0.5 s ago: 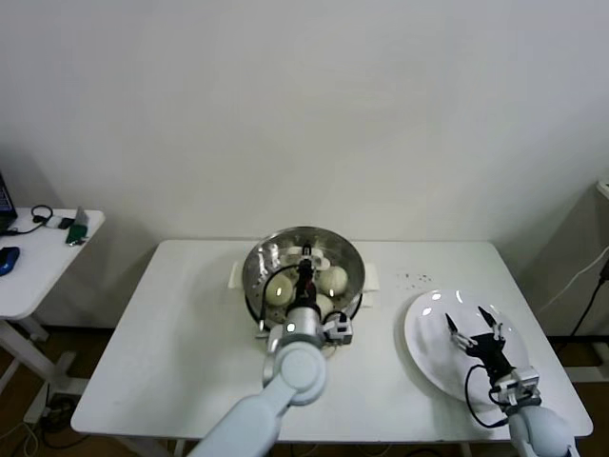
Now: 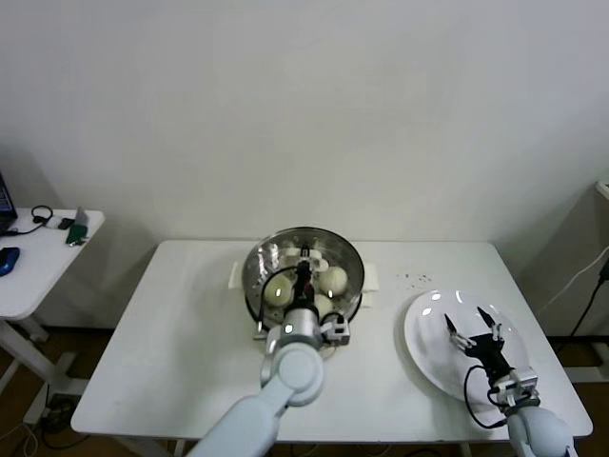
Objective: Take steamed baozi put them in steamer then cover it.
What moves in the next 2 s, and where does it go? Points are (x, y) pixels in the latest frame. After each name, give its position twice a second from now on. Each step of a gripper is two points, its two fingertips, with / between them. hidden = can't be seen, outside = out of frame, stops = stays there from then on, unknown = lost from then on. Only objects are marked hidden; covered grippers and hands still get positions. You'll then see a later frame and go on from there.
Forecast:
robot's left gripper: (303, 246)/(303, 248) (301, 240)/(302, 253) (286, 238)/(292, 265) (250, 238)/(266, 266) (177, 268)/(215, 287)

